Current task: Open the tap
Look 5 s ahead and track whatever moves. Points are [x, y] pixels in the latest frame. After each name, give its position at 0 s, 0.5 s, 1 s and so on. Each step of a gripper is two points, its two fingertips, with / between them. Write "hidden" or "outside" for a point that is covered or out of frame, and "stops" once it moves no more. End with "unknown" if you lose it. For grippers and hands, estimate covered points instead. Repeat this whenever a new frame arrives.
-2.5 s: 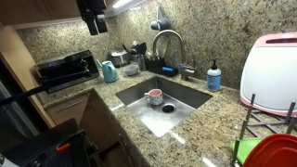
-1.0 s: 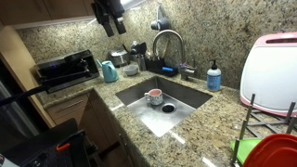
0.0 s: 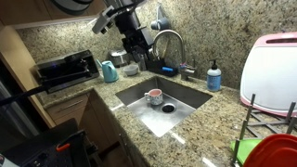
gripper: [152, 60]/[139, 62] [162, 57]/[149, 59] [163, 56]/[151, 58] [173, 62]/[159, 65] [180, 73]/[166, 75] [181, 60]/[168, 63] [180, 57]/[168, 60] [181, 61]/[169, 63] [188, 65]/[175, 67] [194, 64]/[182, 66] [197, 60]/[185, 62]

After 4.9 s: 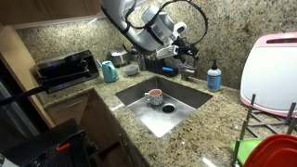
gripper: [197, 59]/[185, 62] [197, 60]/[185, 62] [196, 63]/[184, 66] [199, 62]/[187, 65] [201, 57]/[189, 60] [201, 58]/[189, 61] [201, 61]/[190, 64] [204, 57]/[192, 60] [203, 59]/[192, 62] [203, 60]/[192, 62] [203, 61]/[191, 64]

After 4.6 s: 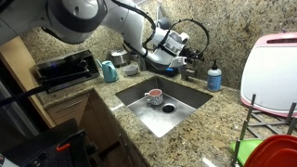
gripper: [203, 60]/[192, 62] [202, 61]/[191, 64] [201, 63]/[192, 65] [197, 64]/[195, 65] [196, 65]/[195, 65] [198, 66]/[197, 66] [201, 66]/[200, 66] [206, 66]/[199, 66] [208, 64]/[197, 65] [201, 66]/[189, 68] [199, 65]/[187, 68]

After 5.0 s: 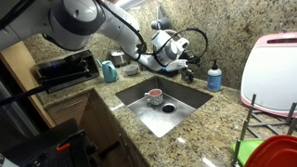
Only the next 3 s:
gripper: [199, 65]/[187, 68] [200, 61]/[188, 65] [198, 65]/[186, 69] [193, 67]/[181, 71] [182, 57]/[172, 63] [178, 49]/[168, 56] [181, 44]/[171, 50]

